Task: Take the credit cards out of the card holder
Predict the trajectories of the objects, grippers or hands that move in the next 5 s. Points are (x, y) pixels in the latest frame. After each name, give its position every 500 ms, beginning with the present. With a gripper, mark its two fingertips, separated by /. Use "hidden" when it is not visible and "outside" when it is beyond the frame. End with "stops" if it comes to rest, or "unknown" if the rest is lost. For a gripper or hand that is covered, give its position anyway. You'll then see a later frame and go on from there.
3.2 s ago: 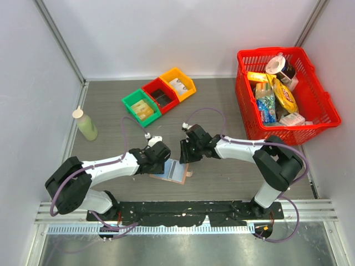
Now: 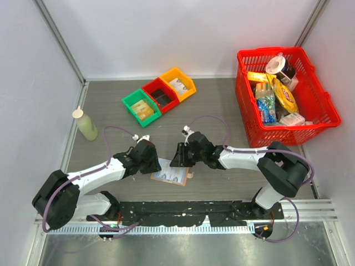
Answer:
brown card holder with blue sleeves: (170, 172) (172, 171) (174, 171) (176, 170) (177, 169) (179, 168) (180, 168) stops
silver credit card: (164, 170) (166, 169) (167, 168) (169, 167) (171, 167) (172, 167) (174, 167) (176, 166) stops
silver credit card: (177, 173) (179, 173) (181, 173) (183, 172) (185, 170) (186, 169) (188, 167) stops
robot's left gripper: (155, 169)/(160, 168) (156, 168)/(159, 168) (158, 168)/(159, 168) (161, 167)/(162, 166) (160, 168)/(163, 167) (167, 166)/(168, 166) (168, 166)/(168, 166) (168, 167)/(169, 167) (169, 163)/(171, 163) (171, 168)/(171, 168) (171, 168)/(171, 168)
robot's right gripper: (171, 165)/(174, 165) (170, 168)/(174, 168) (170, 168)/(173, 169) (174, 166)/(175, 166) (177, 165)/(177, 165) (178, 166)/(178, 166) (180, 164)/(181, 164) stops

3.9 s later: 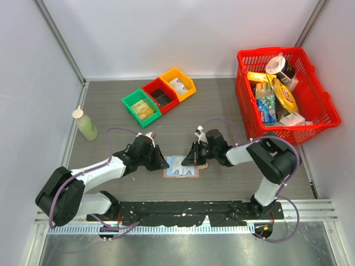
robot's left gripper: (166, 166)/(168, 166) (170, 168)/(170, 168) (171, 168)/(171, 168) (171, 168)/(171, 168) (170, 169)/(170, 169) (169, 170)/(169, 170) (170, 171)/(170, 171) (170, 170)/(170, 170) (173, 165)/(174, 164) stops

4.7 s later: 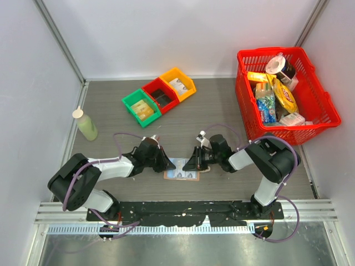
brown card holder with blue sleeves: (182, 169) (182, 169) (184, 169) (188, 169) (191, 168) stops
silver credit card: (179, 168) (179, 168) (182, 168) (186, 168) (189, 167) (190, 167) (191, 167) (193, 166) (194, 166) (195, 166) (200, 163)
silver credit card: (190, 169) (190, 169) (192, 169) (196, 168) (199, 168) stops
robot's left gripper: (175, 167)/(175, 167) (175, 167)/(175, 167) (175, 167)/(175, 167) (176, 167)/(176, 167) (175, 168)/(175, 168) (184, 166)/(184, 166) stops
robot's right gripper: (183, 169)/(184, 169) (183, 169)/(184, 170) (186, 170)/(186, 170) (193, 169)/(193, 169) (195, 168)/(195, 168) (195, 168)/(195, 168) (194, 166)/(195, 167) (197, 165)/(197, 165) (199, 165)/(201, 165) (198, 164)/(200, 164) (204, 163)/(204, 163)

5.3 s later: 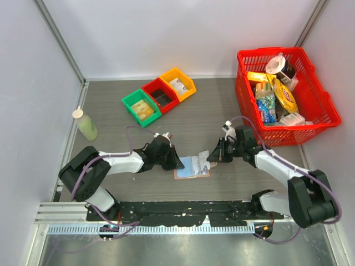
silver credit card: (204, 161) (210, 145) (207, 151) (203, 158) (202, 158) (186, 117) (178, 86) stops
robot's left gripper: (182, 166)/(184, 166) (180, 136)/(193, 144) (196, 133)/(199, 151) (203, 146)/(202, 155) (202, 153)/(202, 153) (182, 121)/(182, 121) (175, 83)/(175, 83) (175, 79)/(176, 78) (169, 82)/(176, 79) (173, 100)/(184, 99) (183, 156)/(192, 155)
robot's right gripper: (208, 159)/(208, 159) (214, 144)/(214, 144) (213, 149)/(213, 149) (206, 155)/(206, 155) (205, 156)/(205, 156) (205, 144)/(219, 135) (208, 140)/(224, 136) (209, 139)/(225, 136) (212, 141)/(229, 139) (207, 148)/(219, 146) (200, 157)/(203, 157)

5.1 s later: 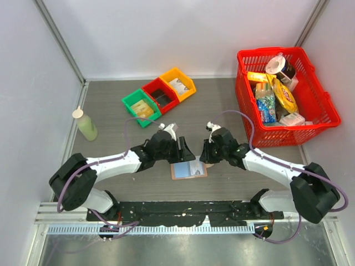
silver credit card: (196, 166) (195, 166) (195, 166) (194, 166) (193, 166) (191, 166) (189, 166) (189, 166) (178, 164) (171, 150) (171, 137)
robot's left gripper: (186, 159)/(195, 157) (189, 164)/(195, 162) (188, 166)/(192, 164) (189, 166)/(191, 165) (187, 167)/(187, 167) (185, 167)/(185, 167) (183, 168)/(186, 166) (185, 166)/(185, 166) (173, 164)/(173, 164) (166, 148)/(166, 148) (167, 138)/(167, 138)
robot's right gripper: (200, 159)/(203, 159) (201, 164)/(202, 164) (200, 164)/(201, 164) (200, 164)/(201, 164) (199, 164)/(200, 164) (200, 163)/(200, 163) (200, 163)/(200, 163) (200, 163)/(200, 163) (201, 163)/(202, 163) (189, 141)/(196, 142) (177, 141)/(182, 141)

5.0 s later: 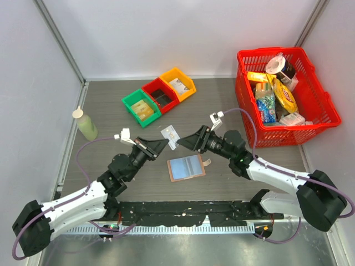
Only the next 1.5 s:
silver credit card: (171, 137) (176, 138) (182, 142) (189, 153)
robot's left gripper: (167, 139)/(167, 139) (167, 139)/(167, 138) (159, 137)/(169, 141) (178, 140)/(182, 154)
robot's right gripper: (178, 141)/(183, 142) (179, 140)/(179, 140) (189, 144)/(189, 144) (195, 156)/(195, 156)

